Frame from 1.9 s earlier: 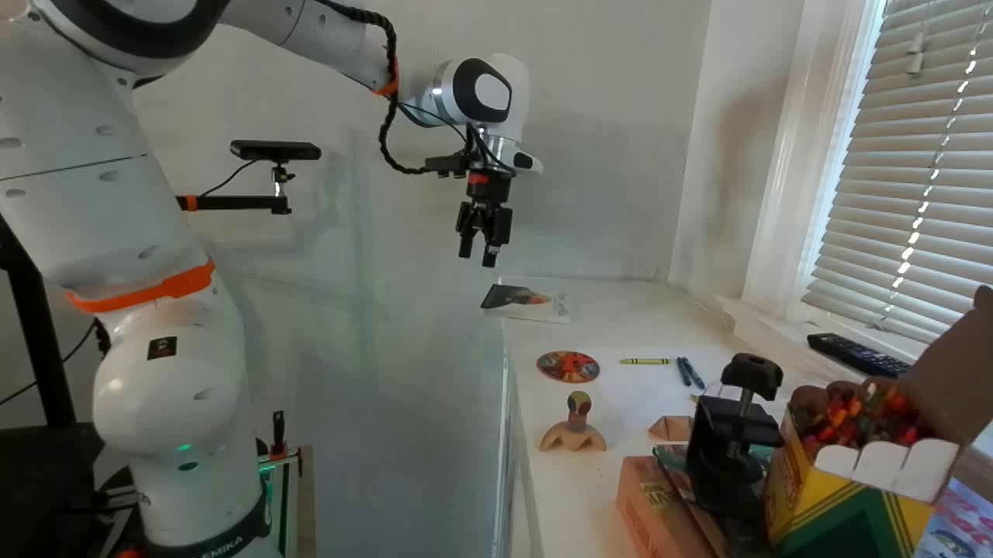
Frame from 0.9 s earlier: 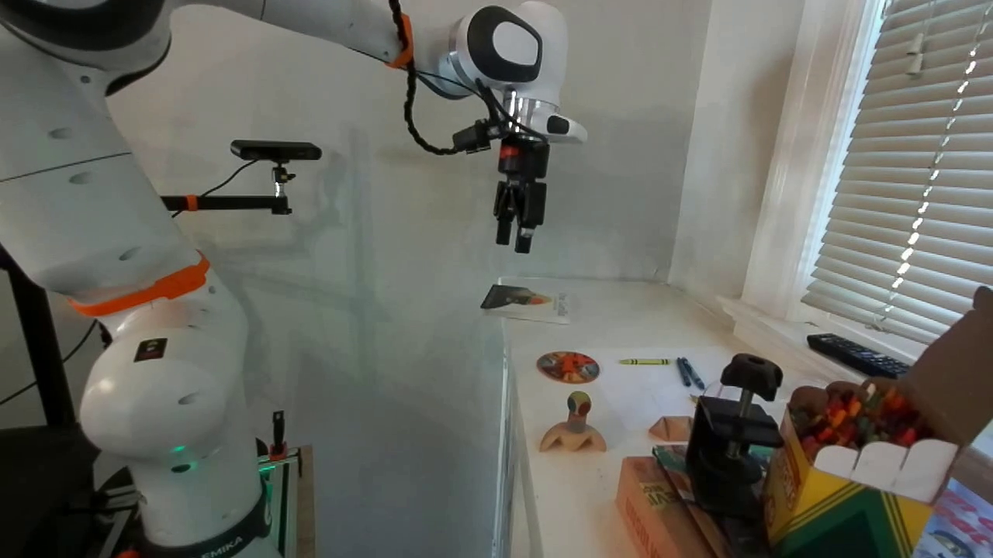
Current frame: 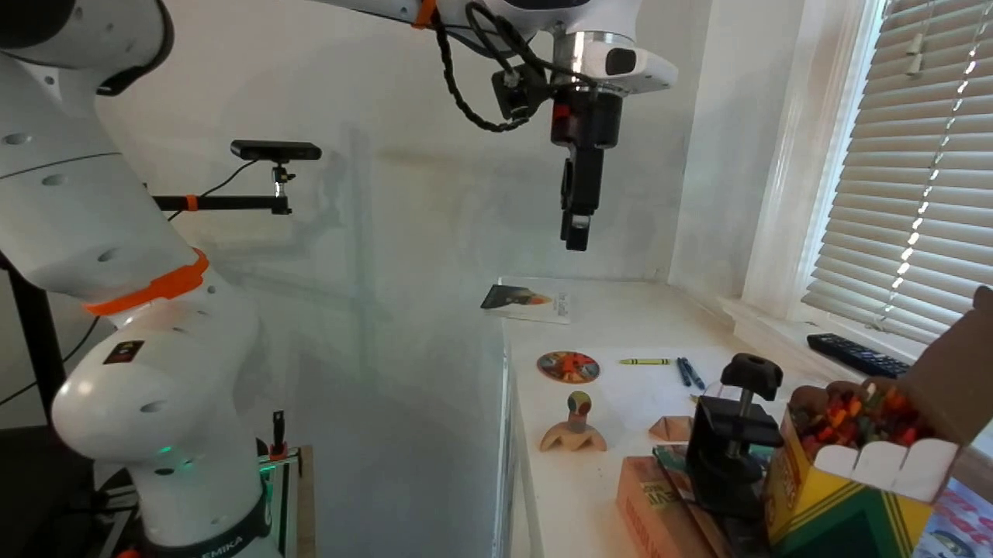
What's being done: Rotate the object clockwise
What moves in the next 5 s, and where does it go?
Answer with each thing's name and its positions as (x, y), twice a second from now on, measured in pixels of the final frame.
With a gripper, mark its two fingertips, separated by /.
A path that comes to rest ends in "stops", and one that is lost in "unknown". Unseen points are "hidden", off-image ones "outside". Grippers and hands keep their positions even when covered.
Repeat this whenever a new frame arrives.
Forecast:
gripper: (577, 251)/(569, 242) (615, 259)/(608, 245) (618, 274)/(618, 258) (633, 278)/(622, 266) (656, 324)/(647, 313) (690, 343)/(690, 343) (720, 356)/(720, 355) (708, 357)/(707, 356) (689, 355)/(688, 355) (709, 371)/(708, 371) (742, 370)/(741, 369)

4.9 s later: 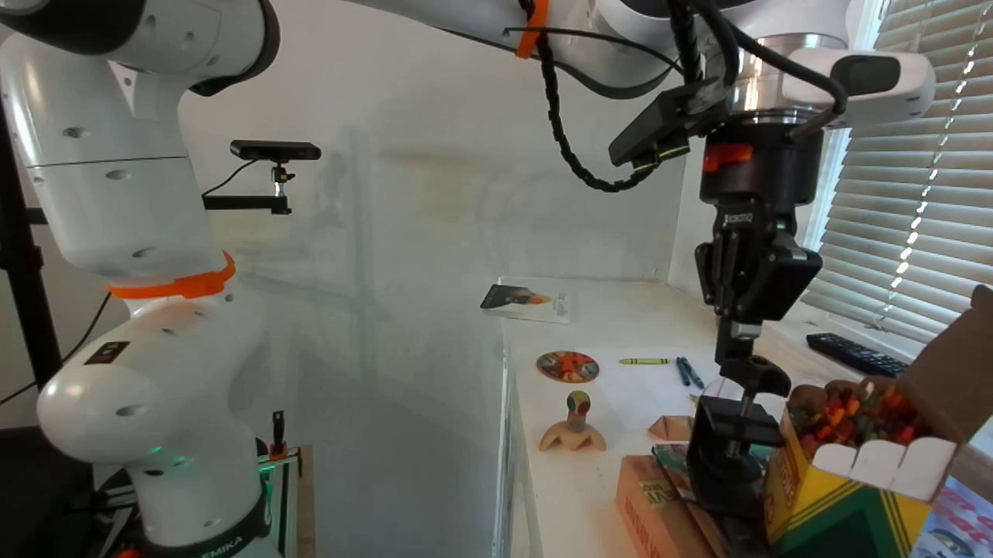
black screw clamp: (734, 439) (734, 439) (734, 439) (734, 439) (734, 439) (727, 440) (720, 441) stops
gripper: (733, 370)/(733, 370) (756, 368)/(756, 367) (768, 370)/(767, 370) (789, 372)/(788, 372) (794, 380)/(793, 379) (770, 385)/(770, 385) (772, 387)/(772, 387) (772, 397)/(772, 397) (751, 392)/(751, 392) (722, 390)/(722, 389) (691, 366)/(691, 366)

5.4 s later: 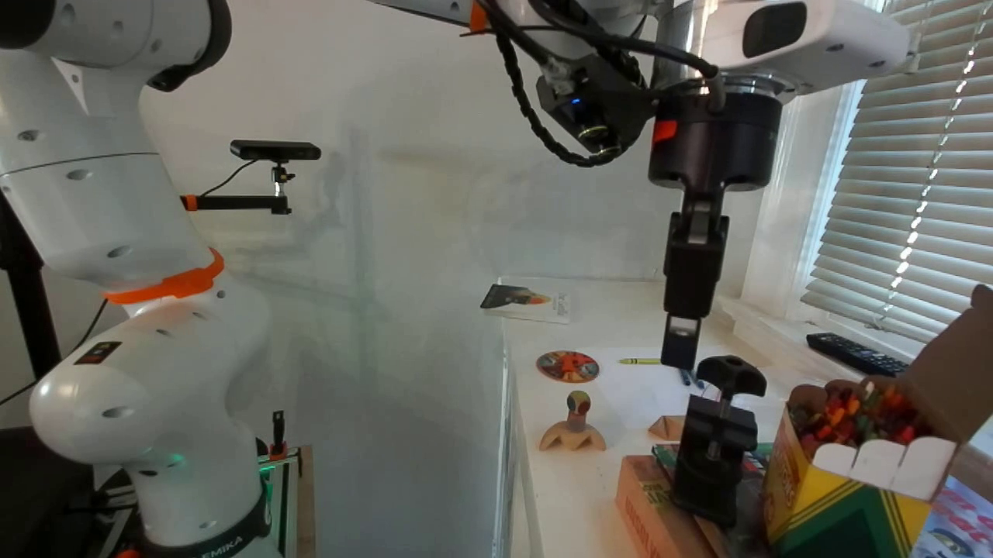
gripper: (678, 369)/(678, 368) (694, 382)/(694, 381) (713, 391)/(713, 390) (716, 377)/(716, 376) (728, 360)/(728, 359) (741, 358)/(741, 358) (749, 369)/(749, 369) (778, 391)/(778, 391) (792, 404)/(792, 403) (791, 413)/(791, 413) (749, 419)/(750, 419)

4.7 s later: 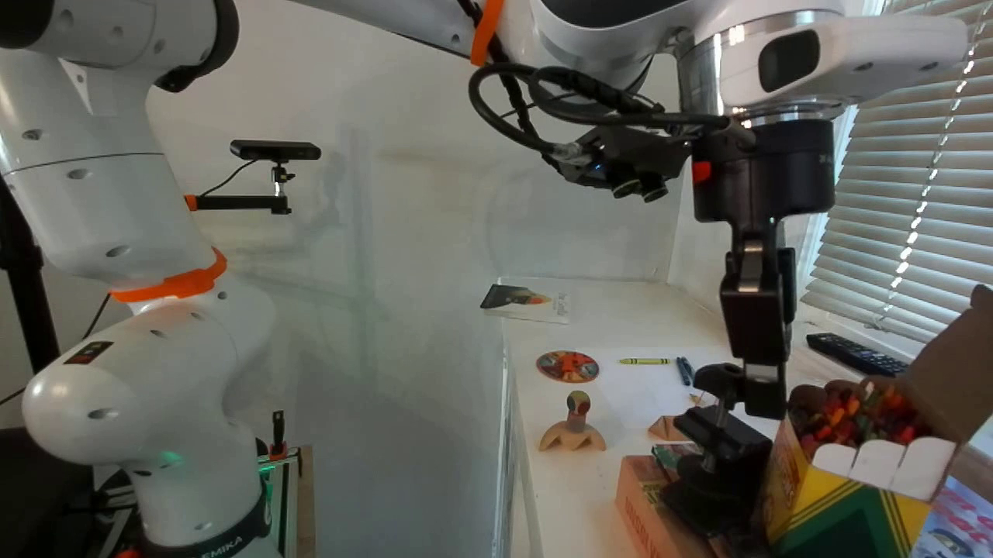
black screw clamp: (717, 453) (712, 451) (712, 451) (712, 451) (712, 450) (709, 444) (706, 438) (705, 430) stops
gripper: (768, 418)/(768, 418) (741, 421)/(741, 421) (731, 424)/(731, 424) (738, 405)/(739, 405) (733, 407)/(734, 407) (726, 400)/(726, 400) (709, 394)/(710, 394) (700, 380)/(701, 379) (687, 373)/(687, 372) (681, 362)/(681, 362) (684, 357)/(684, 357)

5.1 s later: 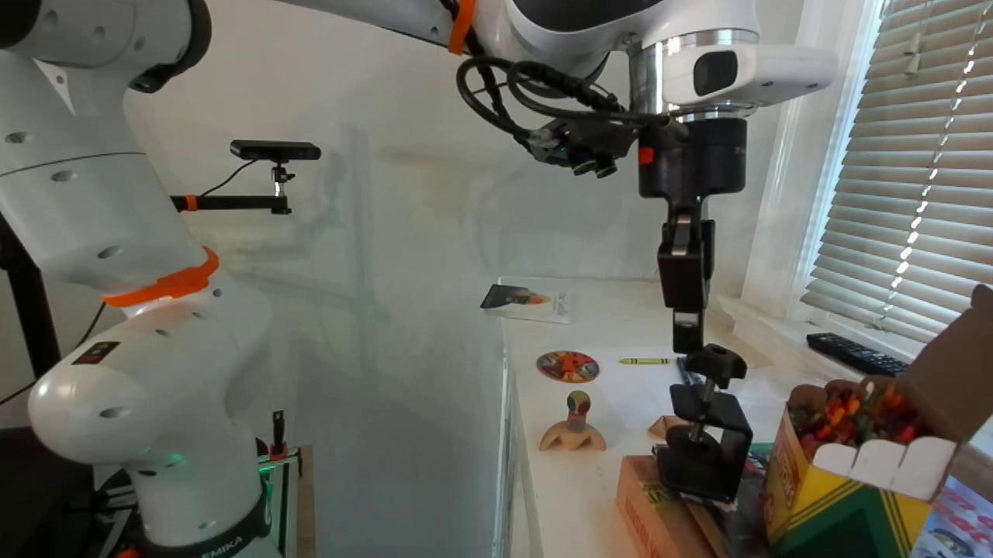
gripper: (689, 355)/(689, 355) (703, 356)/(703, 355) (717, 357)/(717, 357) (731, 360)/(731, 360) (746, 371)/(746, 371) (753, 380)/(753, 379) (758, 387)/(758, 387) (748, 389)/(748, 389) (729, 397)/(729, 396) (717, 395)/(718, 395) (693, 391)/(695, 388)

